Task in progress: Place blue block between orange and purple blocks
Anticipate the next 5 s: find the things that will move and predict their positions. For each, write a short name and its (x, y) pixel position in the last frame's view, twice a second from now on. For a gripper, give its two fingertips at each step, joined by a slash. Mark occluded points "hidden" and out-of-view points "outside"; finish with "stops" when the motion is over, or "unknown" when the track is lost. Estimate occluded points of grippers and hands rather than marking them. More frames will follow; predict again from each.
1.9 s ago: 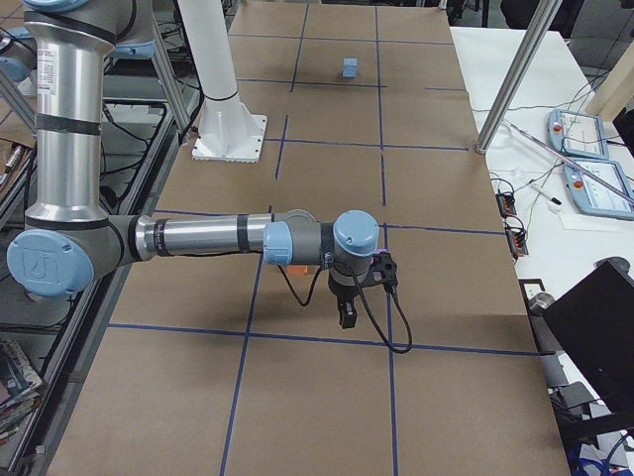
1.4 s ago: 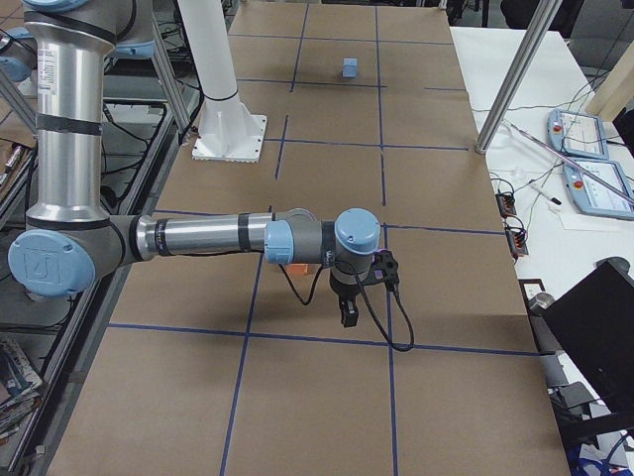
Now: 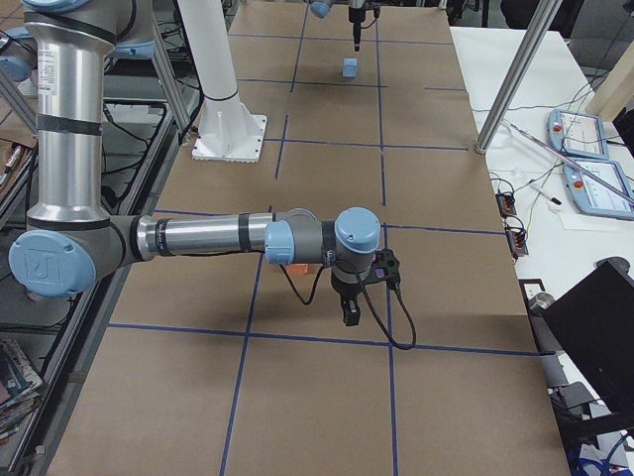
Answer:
light blue block: (350, 67) (350, 67) (350, 67) (350, 79) (350, 100) (350, 121) (349, 133) stops
robot's left gripper: (355, 45)/(354, 53) (348, 63)/(348, 72) (347, 67)/(347, 77) (349, 73)/(349, 78) (361, 86)/(360, 92) (351, 121)/(352, 128) (344, 132)/(344, 145) (353, 112)/(354, 126) (372, 58)/(370, 69) (372, 7)/(369, 17) outside
robot's right gripper: (341, 287)/(348, 320) (340, 288)/(346, 321) (339, 289)/(346, 322) (339, 288)/(346, 322) (339, 288)/(346, 321) (339, 289)/(346, 322) (340, 288)/(346, 321) (342, 286)/(348, 319) (346, 280)/(354, 312) (362, 241)/(369, 271) (363, 174)/(368, 198)

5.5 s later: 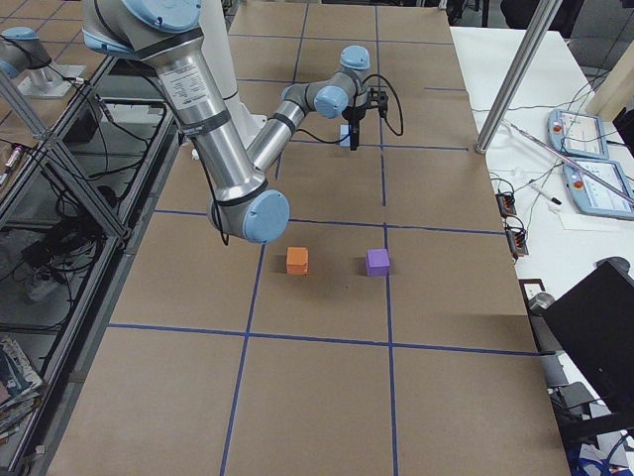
light blue block: (348, 136) (348, 136) (348, 136) (348, 136) (353, 136) (361, 138) (363, 177) (354, 223) (345, 246) (339, 264) (339, 264)
robot's right gripper: (352, 130)/(354, 150) (351, 113)/(351, 129) (347, 122)/(347, 137) (347, 127)/(347, 141) (348, 131)/(348, 144) (361, 135)/(360, 143) (366, 168)/(367, 178) (351, 223)/(352, 235) (339, 251)/(340, 264) (341, 247)/(343, 270) (352, 249)/(354, 275)

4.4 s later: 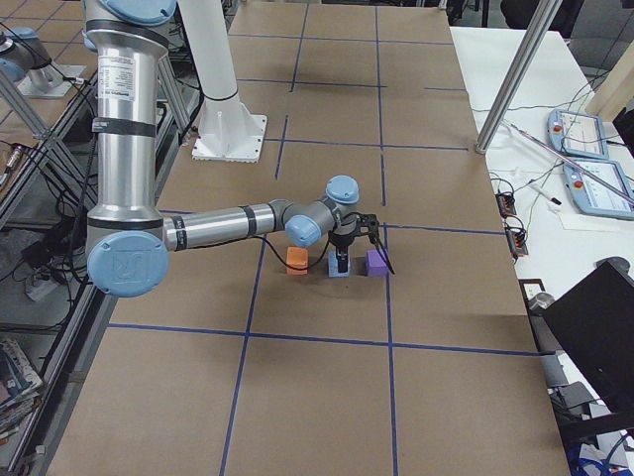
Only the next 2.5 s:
robot's right gripper: (340, 249)/(342, 271) (350, 245)/(351, 271) (353, 271)/(359, 301) (337, 284)/(343, 318) stops

